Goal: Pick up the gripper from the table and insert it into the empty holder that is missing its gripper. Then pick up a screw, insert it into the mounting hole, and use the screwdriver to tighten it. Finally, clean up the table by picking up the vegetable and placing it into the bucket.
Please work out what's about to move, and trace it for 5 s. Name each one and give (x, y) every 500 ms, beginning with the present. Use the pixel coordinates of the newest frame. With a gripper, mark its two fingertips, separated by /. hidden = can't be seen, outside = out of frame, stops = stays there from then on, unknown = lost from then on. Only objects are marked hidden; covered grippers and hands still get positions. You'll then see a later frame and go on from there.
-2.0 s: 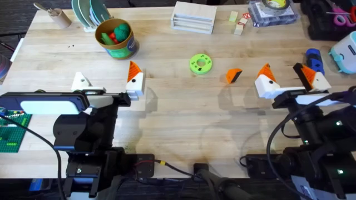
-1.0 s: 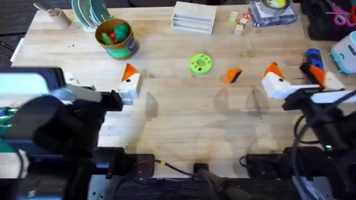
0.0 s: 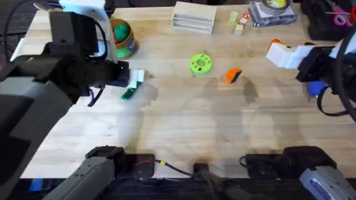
left gripper: (89, 77)/(141, 75) (80, 70)/(133, 68) (53, 37)/(122, 28) (44, 17)/(124, 5) (48, 11)/(131, 3) (52, 4)/(137, 2) (75, 33)/(149, 37) (90, 50)/(155, 57) (101, 58)/(159, 66) (113, 67)/(164, 76) (113, 67)/(164, 76)
right gripper: (275, 39)/(308, 43) (275, 39)/(308, 43) (275, 39)/(307, 43) (273, 46)/(305, 50) (267, 73)/(299, 76) (260, 100)/(292, 102) (260, 107)/(291, 109) stops

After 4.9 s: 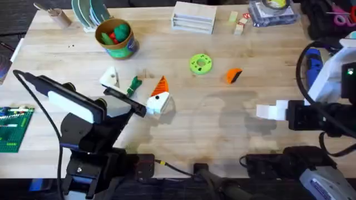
orange gripper finger with black pad: (234, 76) (234, 76) (234, 76) (234, 76) (234, 76) (234, 76) (234, 76) (234, 76) hidden hidden (197, 48)
left gripper: (113, 67)/(164, 76) (113, 67)/(164, 76) (126, 70)/(173, 85) (138, 73)/(181, 95) (143, 74)/(185, 99) stops
right gripper: (260, 109)/(291, 112) (260, 109)/(291, 112) (260, 109)/(291, 112) (260, 109)/(291, 112) (261, 108)/(293, 111) (261, 75)/(291, 78) (243, 76)/(271, 77) (224, 79)/(246, 76) (225, 76)/(239, 74) (212, 62)/(222, 64) (200, 48)/(205, 54)

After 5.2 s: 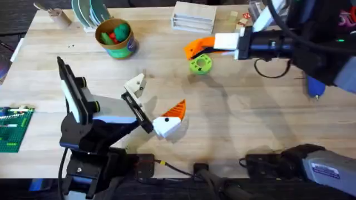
orange gripper finger with black pad: (197, 48) (184, 58) (170, 67) (156, 77) (150, 76) (147, 76) (144, 80) (145, 82) (148, 84) (154, 88) (157, 90)
left gripper: (143, 74)/(185, 99) (143, 74)/(185, 99) (142, 73)/(184, 98) (142, 73)/(184, 98) (139, 73)/(181, 94) (136, 72)/(180, 92) (136, 72)/(180, 92) (137, 72)/(181, 93) (144, 75)/(183, 97) (163, 82)/(187, 107) (174, 86)/(190, 113)
right gripper: (195, 43)/(199, 51) (182, 51)/(186, 59) (170, 58)/(173, 66) (157, 66)/(161, 74) (151, 66)/(155, 74) (147, 65)/(151, 74) (142, 69)/(146, 78) (140, 72)/(144, 80) (142, 71)/(147, 80) (147, 67)/(154, 78) (158, 58)/(169, 69)

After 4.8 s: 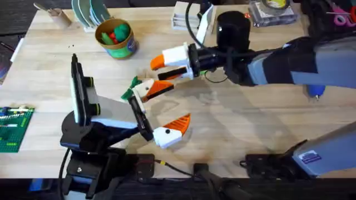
right gripper: (151, 65)/(158, 77) (170, 48)/(184, 57) (184, 44)/(201, 49) (190, 62)/(204, 60) (194, 70)/(203, 65) (194, 72)/(202, 67) (194, 73)/(201, 68) (194, 71)/(201, 67) (196, 70)/(202, 66) (198, 69)/(202, 66) (200, 68)/(203, 66)

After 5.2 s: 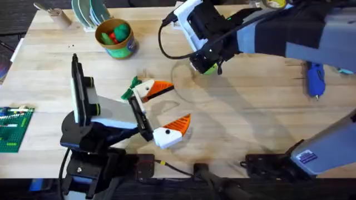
orange gripper finger with black pad: (157, 90) (157, 90) (157, 90) (157, 90) (157, 90) (157, 90) (157, 90) (157, 90) (157, 90) (163, 97) (167, 103)
small black screw: hidden hidden hidden hidden hidden hidden hidden hidden (147, 88) (151, 96) (154, 103)
left gripper: (174, 86)/(191, 113) (174, 86)/(191, 113) (174, 86)/(191, 113) (174, 86)/(191, 114) (174, 86)/(191, 114) (174, 86)/(191, 114) (174, 86)/(191, 114) (174, 86)/(190, 114) (174, 86)/(190, 114) (178, 93)/(185, 106) (181, 98)/(182, 100)
right gripper: (201, 67)/(204, 66) (202, 56)/(205, 54) (160, 59)/(163, 57) (154, 70)/(157, 68) (148, 81)/(150, 79) (145, 87)/(148, 86) (145, 89)/(149, 87) (139, 93)/(159, 79) (167, 46)/(190, 32) (189, 19)/(211, 6) outside

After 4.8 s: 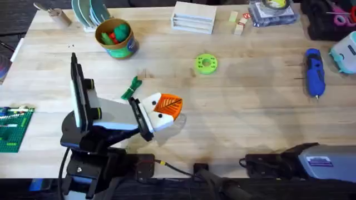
blue electric screwdriver: (315, 73) (315, 73) (315, 73) (315, 73) (317, 74) (315, 74) (315, 73) (315, 73) (314, 70) (322, 51) (338, 40)
right gripper: outside outside (328, 51)/(355, 53) (306, 55)/(333, 56) (296, 62)/(323, 62) (298, 64)/(323, 64) (305, 64)/(323, 64) (307, 64)/(323, 64) (307, 60)/(323, 61) (318, 38)/(334, 42) (338, 23)/(353, 29)

